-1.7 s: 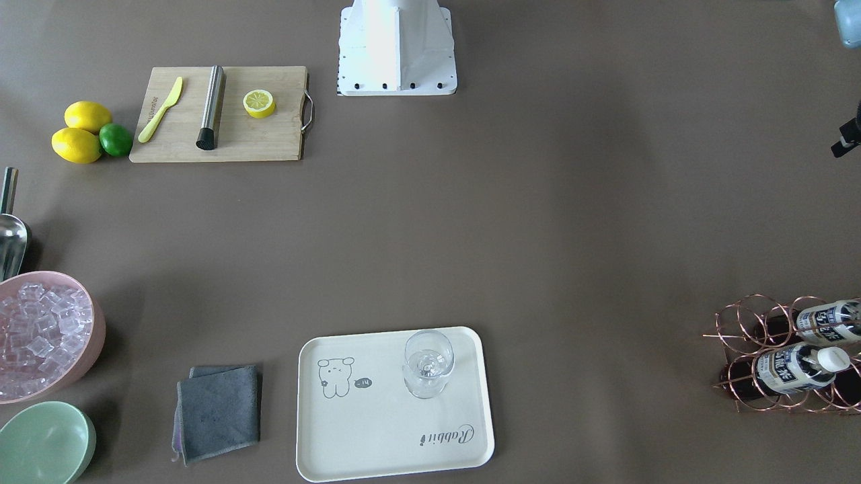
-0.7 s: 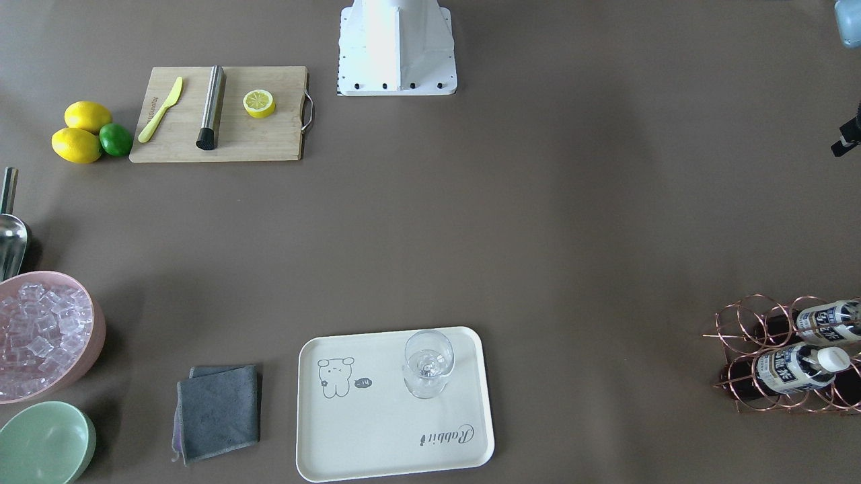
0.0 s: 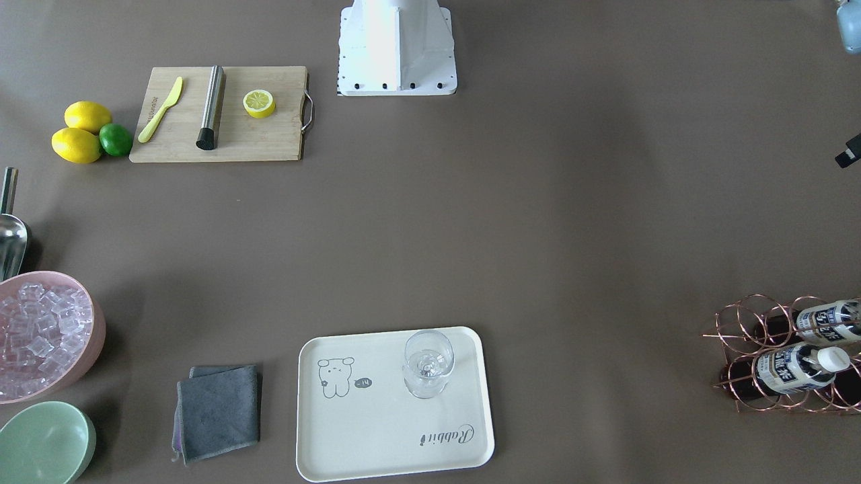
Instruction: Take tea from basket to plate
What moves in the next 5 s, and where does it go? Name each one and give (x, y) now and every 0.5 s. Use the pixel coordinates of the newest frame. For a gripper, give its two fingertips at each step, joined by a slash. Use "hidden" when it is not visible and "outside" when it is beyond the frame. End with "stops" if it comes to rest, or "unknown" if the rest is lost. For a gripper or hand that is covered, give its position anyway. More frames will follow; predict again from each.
robot's left gripper: outside/(844, 159) outside/(846, 191) outside outside outside outside outside outside outside outside outside

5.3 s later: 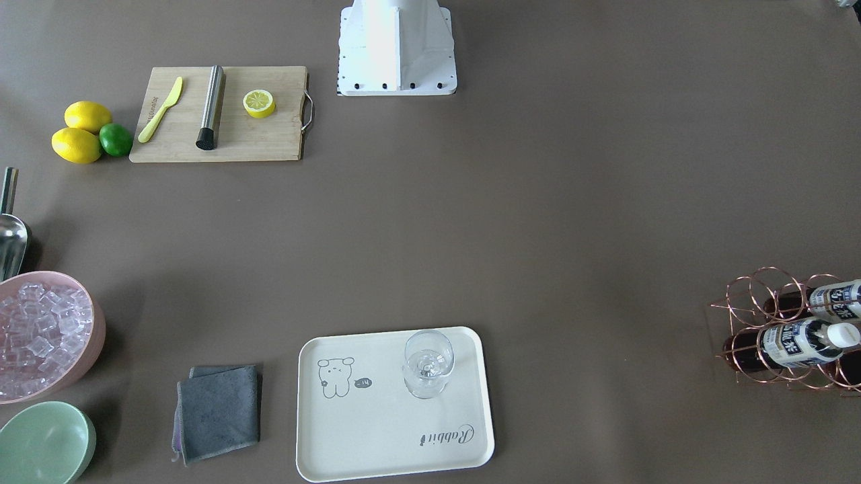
copper wire basket: (805, 327) (766, 255) (728, 183) (658, 145) (569, 128) (480, 111) (463, 130) (438, 138) (412, 146) (400, 148) (400, 146)
tea bottle with white cap: (791, 344) (739, 275) (687, 206) (613, 168) (525, 148) (437, 128) (413, 150) (389, 160) (364, 168) (352, 170) (351, 166)
tea bottle with white cap: (829, 302) (785, 225) (741, 148) (668, 110) (578, 98) (488, 85) (465, 103) (438, 113) (411, 122) (399, 125) (400, 124)
tea bottle with white cap: (857, 367) (830, 289) (803, 211) (733, 171) (638, 154) (542, 136) (523, 151) (497, 157) (469, 162) (456, 164) (455, 163)
robot's left gripper: outside outside outside (705, 59)/(708, 72) (572, 51)/(573, 63) (521, 23)/(521, 34) (478, 36)/(479, 47) (439, 55)/(439, 67) (415, 82)/(414, 93) (404, 82)/(403, 94) (394, 76)/(392, 88)
robot's right gripper: outside outside outside outside outside outside outside (50, 230)/(5, 286) (133, 241)/(96, 292) (220, 201)/(193, 255) (265, 160)/(241, 217)

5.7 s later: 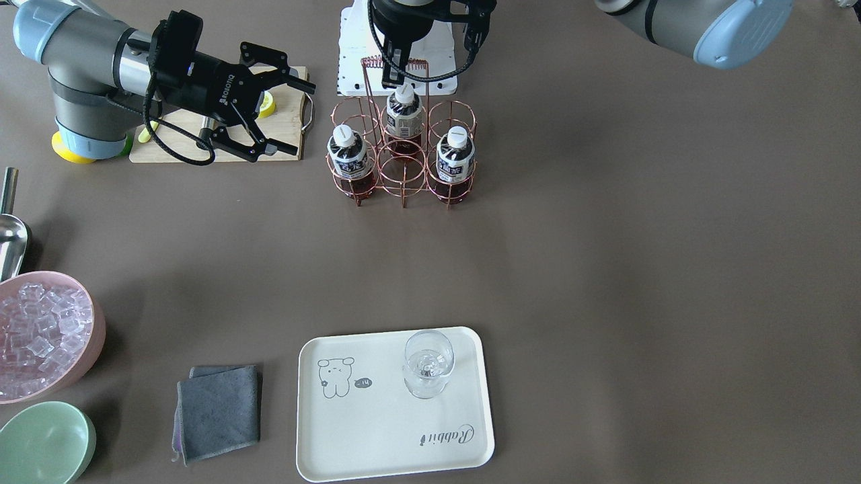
copper wire basket: (401, 144) (402, 144) (402, 144) (402, 144) (402, 144) (401, 144) (400, 144) (399, 145) (398, 145) (398, 146) (423, 156)
tea bottle with white cap: (350, 161) (350, 161) (351, 161) (351, 161) (351, 161) (349, 161) (347, 160) (328, 154) (305, 154) (255, 258) (247, 325)
tea bottle with white cap: (402, 121) (403, 121) (404, 121) (404, 121) (404, 121) (402, 122) (400, 122) (398, 123) (397, 124) (399, 125) (425, 134)
tea bottle with white cap: (453, 163) (454, 163) (455, 163) (455, 163) (455, 163) (454, 162) (453, 161) (453, 161) (452, 160) (455, 164) (483, 177)
robot's left gripper: (394, 75)/(393, 87) (395, 75)/(394, 87) (396, 77)/(395, 89) (396, 79)/(395, 91) (396, 79)/(395, 90) (396, 79)/(395, 90) (396, 78)/(395, 90) (396, 77)/(394, 89) (395, 76)/(393, 88) (400, 74)/(399, 86) (421, 76)/(421, 88)
robot's right gripper: (316, 92)/(299, 149) (340, 88)/(325, 138) (347, 99)/(334, 144) (352, 107)/(340, 149) (358, 117)/(347, 152) (358, 127)/(350, 152) (354, 130)/(348, 148) (338, 109)/(331, 129) (302, 100)/(292, 123) (238, 183)/(218, 210) (228, 353)/(199, 380)

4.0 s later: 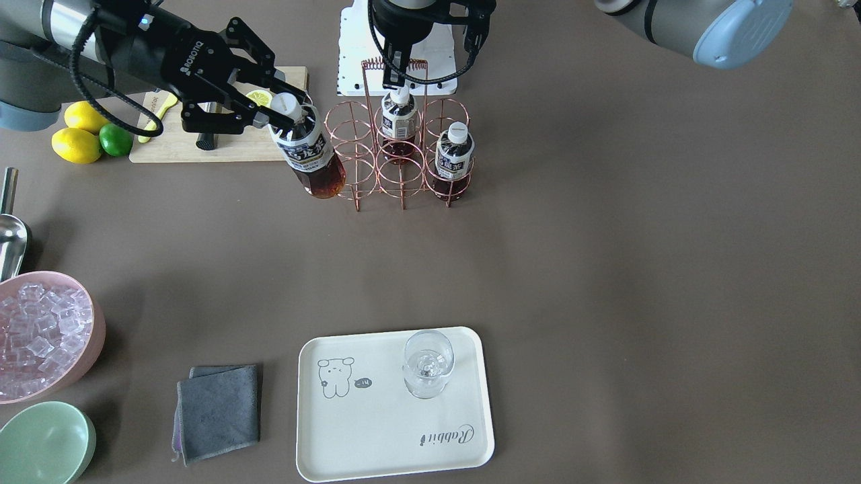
copper wire basket: (398, 145) (398, 146) (419, 155) (471, 176) (523, 197) (610, 210) (676, 247) (734, 293) (769, 325) (789, 346) (809, 367)
tea bottle with white cap: (308, 148) (258, 251) (245, 323) (283, 349) (320, 375) (324, 373) (327, 371) stops
tea bottle with white cap: (397, 124) (399, 125) (422, 132) (475, 151) (529, 168) (621, 182) (688, 220) (746, 268) (782, 299) (802, 318) (822, 336)
tea bottle with white cap: (452, 160) (455, 164) (480, 176) (537, 197) (595, 218) (682, 236) (748, 277) (804, 329) (834, 361) (845, 380) (856, 400)
robot's left gripper: (395, 76)/(394, 88) (399, 74)/(398, 86) (420, 77)/(420, 89) (466, 76)/(467, 89) (577, 107)/(580, 121) (694, 144)/(696, 158) (785, 187)/(788, 202) (857, 252)/(860, 267) outside outside outside
robot's right gripper: (305, 100)/(295, 123) (242, 173)/(223, 200) (224, 347)/(196, 374) (289, 372)/(265, 393) (320, 359)/(299, 377) (326, 356)/(305, 373) (335, 342)/(295, 376) (336, 331)/(279, 378) (310, 325)/(254, 383) (231, 327)/(176, 385) (106, 298)/(53, 341)

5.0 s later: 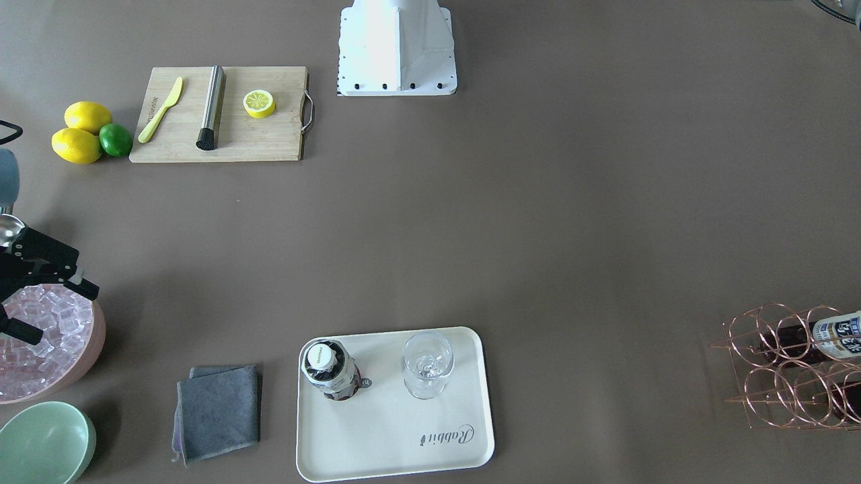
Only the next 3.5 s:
robot's right gripper: (98, 297)/(46, 339) outside outside outside outside outside outside outside

